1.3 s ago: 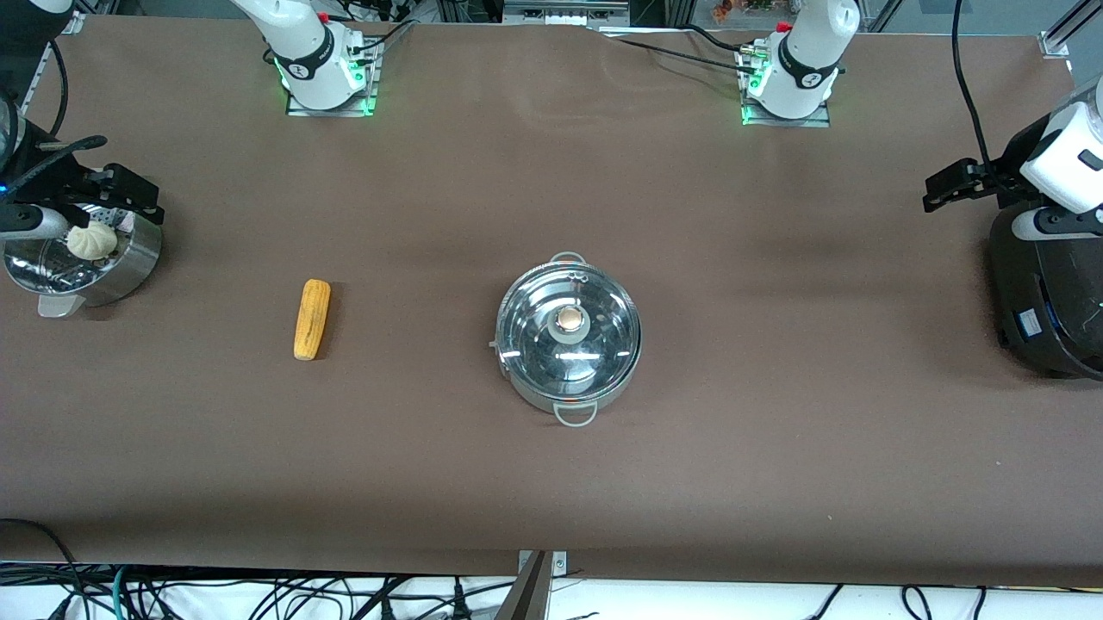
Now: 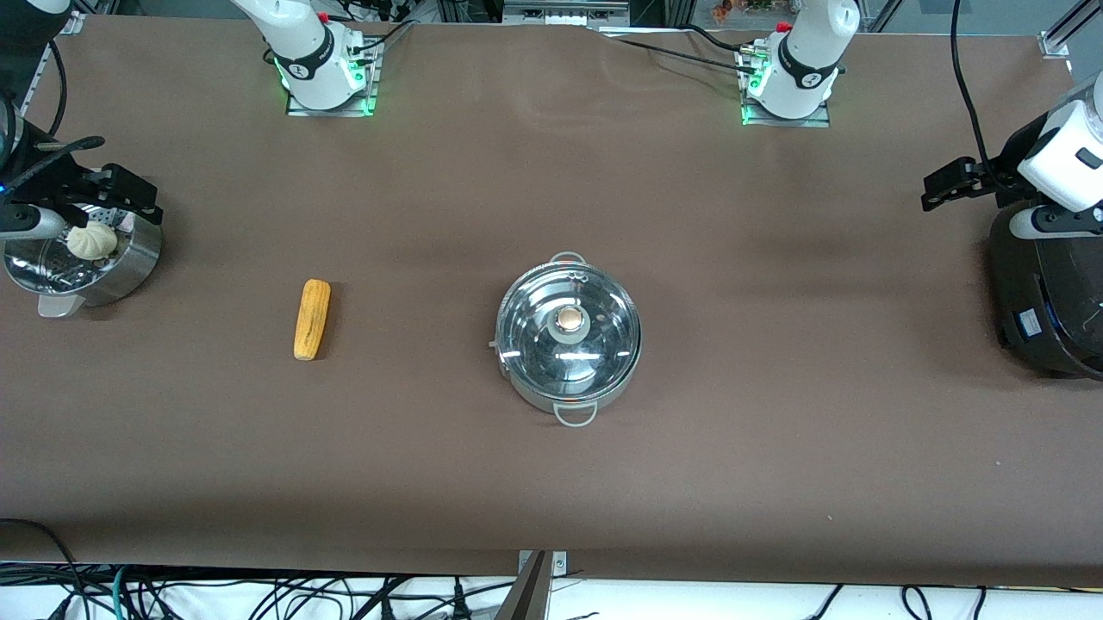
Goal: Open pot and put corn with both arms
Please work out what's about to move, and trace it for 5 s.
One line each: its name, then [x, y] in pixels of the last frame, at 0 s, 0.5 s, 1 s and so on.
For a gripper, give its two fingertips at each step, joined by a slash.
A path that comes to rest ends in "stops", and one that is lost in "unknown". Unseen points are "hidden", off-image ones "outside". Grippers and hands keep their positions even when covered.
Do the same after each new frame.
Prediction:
yellow corn cob: [312, 319] [312, 319] [312, 319] [312, 319] [312, 319] [315, 319] [298, 321] [295, 308] [300, 289] [305, 270] [314, 274]
glass pot lid with knob: [569, 329] [569, 329] [569, 329] [569, 329] [569, 329] [569, 329] [569, 329] [569, 329] [570, 329] [570, 329] [648, 315]
robot's left gripper: [926, 204]/[995, 201] [926, 203]/[994, 201] [924, 203]/[993, 200] [859, 235]/[924, 227] [708, 261]/[767, 247] [580, 295]/[632, 276] [539, 322]/[588, 299] [545, 330]/[592, 308] [554, 330]/[587, 314] [558, 330]/[582, 318] [598, 315]/[626, 303]
robot's right gripper: [89, 222]/[157, 219] [90, 222]/[157, 219] [143, 239]/[202, 236] [287, 303]/[335, 312] [269, 317]/[319, 325] [297, 318]/[334, 322] [288, 323]/[311, 325] [257, 321]/[277, 321] [277, 277]/[297, 276] [300, 272]/[320, 271] [307, 275]/[327, 273]

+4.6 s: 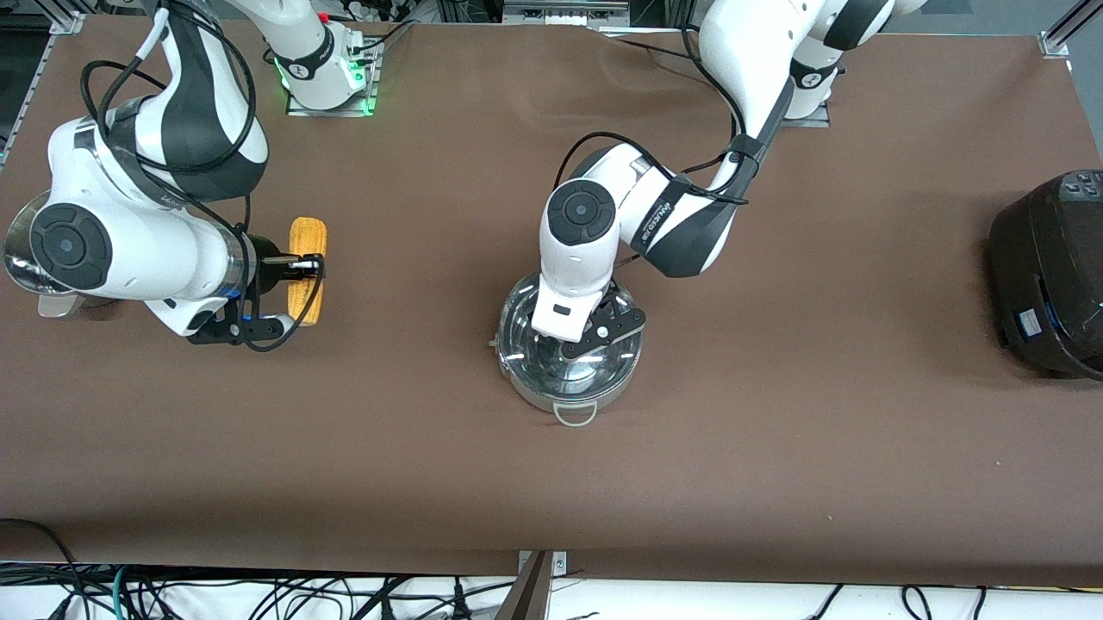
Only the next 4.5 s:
yellow corn cob: [305, 270] [316, 274] [378, 298] [505, 314] [561, 318] [562, 322] [578, 346] [587, 350] stops
glass pot lid with knob: [570, 329] [660, 313] [792, 287] [824, 296] [805, 302] stops
robot's left gripper: [558, 330]/[583, 318] [618, 311]/[648, 300] [807, 279]/[839, 276] [826, 296]/[853, 298] [799, 296]/[823, 298] [796, 297]/[832, 301] [843, 271]/[899, 274] [899, 221]/[965, 218] [913, 215]/[980, 208] [925, 214]/[992, 206]
robot's right gripper: [301, 272]/[320, 271] [308, 275]/[327, 273] [365, 298]/[382, 298] [509, 321]/[525, 326] [558, 317]/[574, 321] [552, 320]/[575, 323] [498, 305]/[547, 311] [371, 286]/[430, 293] [190, 284]/[251, 299] [116, 230]/[176, 239]

